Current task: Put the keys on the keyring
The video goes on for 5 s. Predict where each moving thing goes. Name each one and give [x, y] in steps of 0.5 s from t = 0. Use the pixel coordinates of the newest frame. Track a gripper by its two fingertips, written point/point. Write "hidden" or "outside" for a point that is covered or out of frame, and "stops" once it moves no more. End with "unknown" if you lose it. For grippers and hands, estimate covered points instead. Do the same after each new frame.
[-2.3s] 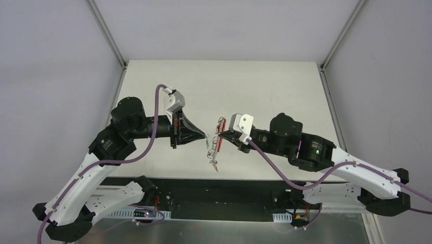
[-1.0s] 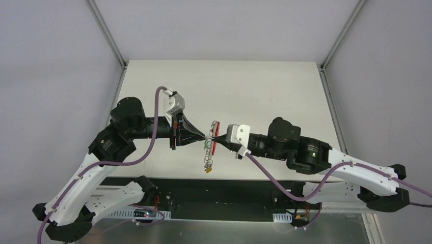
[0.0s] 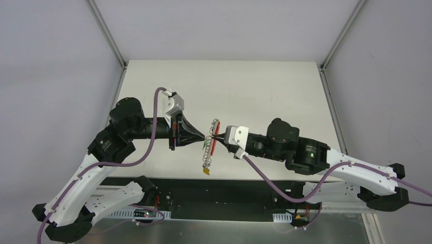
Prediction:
robot's right gripper: [212, 136]/[212, 136] [212, 137]/[212, 137] [211, 138]/[211, 137] [210, 140]/[210, 139] [210, 139]/[210, 139] [210, 138]/[210, 138] [209, 141]/[209, 140] [209, 142]/[209, 141] [207, 144]/[207, 144] [210, 142]/[210, 142] [218, 141]/[218, 141]

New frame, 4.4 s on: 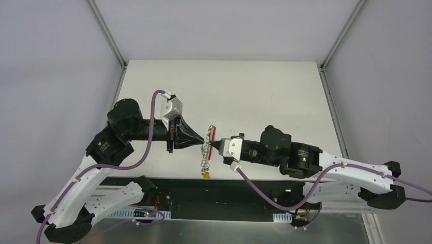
metal keyring holder with red handle: [208, 148] [217, 148] [223, 144] [223, 144] [219, 139] [217, 138] [217, 137] [216, 136] [215, 135] [211, 131] [207, 126]
key with green tag: [203, 148] [205, 144] [210, 139] [216, 136] [215, 137] [213, 137] [212, 137] [211, 137] [210, 136] [209, 134] [208, 132]
key with yellow tag: [206, 175] [210, 176] [216, 169] [213, 167] [211, 166] [210, 164] [209, 163] [209, 162] [209, 162] [200, 153] [191, 144]
robot's left gripper: [205, 140]/[205, 140] [207, 136]/[207, 136] [212, 130]/[212, 130] [217, 127]/[217, 127] [217, 128]/[217, 128] [216, 129]/[216, 129] [216, 129]/[216, 130] [215, 129]/[215, 129] [214, 128]/[214, 129] [214, 124]/[214, 124] [217, 121]/[217, 121]
robot's right gripper: [209, 142]/[209, 142] [217, 141]/[217, 141] [223, 139]/[223, 138] [224, 139]/[224, 139] [221, 134]/[221, 134] [221, 131]/[221, 131] [219, 132]/[219, 132] [217, 133]/[218, 132] [216, 131]/[216, 131] [215, 126]/[215, 126] [212, 125]/[212, 125]

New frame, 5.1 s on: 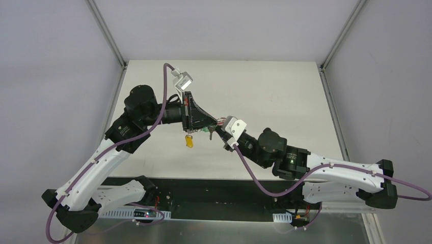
metal keyring holder with red handle: [206, 125] [212, 127] [221, 148] [214, 150] [214, 140] stops
key with green tag: [208, 131] [214, 131] [218, 138] [217, 150] [218, 134] stops
key with yellow tag: [189, 142] [205, 141] [241, 170] [206, 156] [210, 155] stops
key with red tag: hidden hidden [204, 141] [215, 133] [215, 120] hidden hidden hidden hidden [219, 118] [219, 118]
robot's left gripper: [218, 121]/[218, 121] [218, 121]/[218, 122] [217, 125]/[217, 126] [216, 126]/[216, 126] [214, 127]/[215, 128] [199, 122]/[208, 126] [174, 121]/[187, 123] [166, 128]/[180, 129] [180, 129]/[192, 132] [198, 128]/[206, 133] [206, 128]/[209, 133]
robot's right gripper: [212, 125]/[212, 125] [216, 120]/[216, 120] [218, 114]/[218, 114] [223, 115]/[223, 115] [229, 120]/[235, 116] [223, 128]/[234, 123] [212, 132]/[221, 126] [209, 125]/[213, 117] [220, 137]/[224, 130] [234, 136]/[240, 129] [238, 150]/[242, 144]

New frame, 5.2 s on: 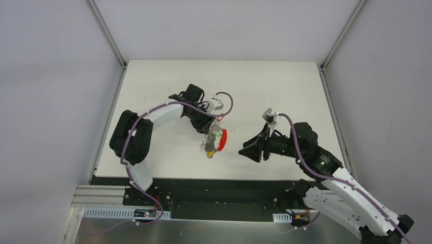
metal keyring holder with red handle: [214, 140] [214, 140] [214, 140] [214, 140] [214, 140] [214, 139] [215, 139] [214, 139] [213, 141] [209, 146] [209, 148]
key with green tag: [217, 135] [217, 135] [217, 135] [217, 135] [217, 135] [218, 135] [218, 135] [218, 135] [216, 138] [211, 144] [213, 144]
key with yellow tag: [211, 154] [211, 154] [211, 154] [211, 154] [211, 154] [211, 154] [211, 155] [213, 158] [211, 164] [203, 168] [208, 173]
robot's left gripper: [206, 128]/[209, 133] [207, 124]/[209, 129] [208, 124]/[210, 128] [209, 127]/[211, 131] [211, 128]/[212, 130] [213, 130]/[213, 130] [213, 128]/[214, 128] [220, 123]/[220, 123] [218, 131]/[218, 132] [216, 137]/[216, 138] [214, 138]/[214, 138]
robot's right gripper: [239, 151]/[243, 145] [237, 152]/[241, 146] [235, 151]/[239, 145] [235, 152]/[239, 147] [235, 153]/[238, 147] [234, 153]/[238, 147] [235, 153]/[238, 148] [233, 149]/[238, 141] [229, 148]/[233, 136] [219, 143]/[220, 132] [214, 146]/[214, 138]

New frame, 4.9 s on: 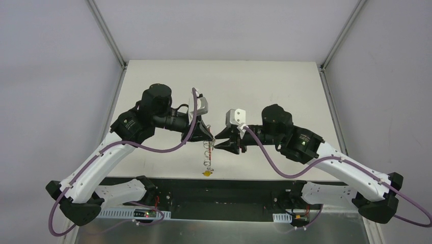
key with yellow tag: [208, 173] [204, 172] [201, 172] [208, 170] [207, 172] [213, 174] [220, 175] [217, 175] [214, 176] [210, 176] [198, 171]
robot's left gripper: [214, 138]/[214, 138] [213, 139]/[213, 139] [212, 139]/[212, 139] [211, 138]/[211, 139] [211, 138]/[211, 139] [211, 139]/[211, 139] [211, 136]/[211, 140] [211, 137]/[211, 142] [210, 136]/[211, 142] [205, 135]/[206, 141] [207, 132]/[208, 140]
robot's right gripper: [214, 146]/[215, 138] [211, 142]/[211, 138] [211, 141]/[211, 140] [216, 141]/[216, 140] [217, 140]/[217, 140] [218, 141]/[218, 141] [219, 144]/[219, 143] [217, 143]/[217, 143] [215, 141]/[215, 141] [213, 135]/[213, 135] [209, 134]/[209, 134]

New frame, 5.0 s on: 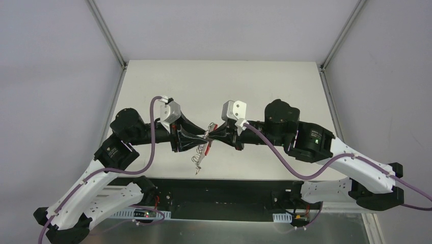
metal keyring holder with red handle: [205, 145] [206, 145] [206, 146] [204, 146] [203, 146] [202, 146] [201, 147] [200, 148] [199, 148] [201, 153] [203, 159]
key with green tag: [210, 140] [210, 140] [212, 144] [210, 142] [208, 142] [207, 143] [206, 144] [204, 146] [203, 148] [204, 151] [205, 156]
key with yellow tag: [197, 171] [203, 169] [202, 174] [202, 175] [202, 175] [201, 175] [200, 176] [198, 176] [197, 177] [193, 179] [189, 182]
robot's left gripper: [207, 132]/[208, 139] [208, 137]/[208, 137] [206, 138]/[206, 139] [206, 138]/[206, 139] [205, 138]/[205, 139] [203, 138]/[203, 138] [202, 139]/[202, 140] [201, 138]/[201, 139] [200, 140]/[200, 141] [201, 142]/[201, 146] [204, 143]/[204, 149]
robot's right gripper: [209, 134]/[209, 134] [209, 134]/[209, 134] [216, 137]/[216, 137] [216, 144]/[217, 138] [215, 145]/[215, 139] [211, 154]/[212, 146] [206, 149]/[208, 137] [203, 150]/[204, 138] [202, 143]/[202, 143] [203, 143]/[203, 143] [205, 146]/[205, 146]

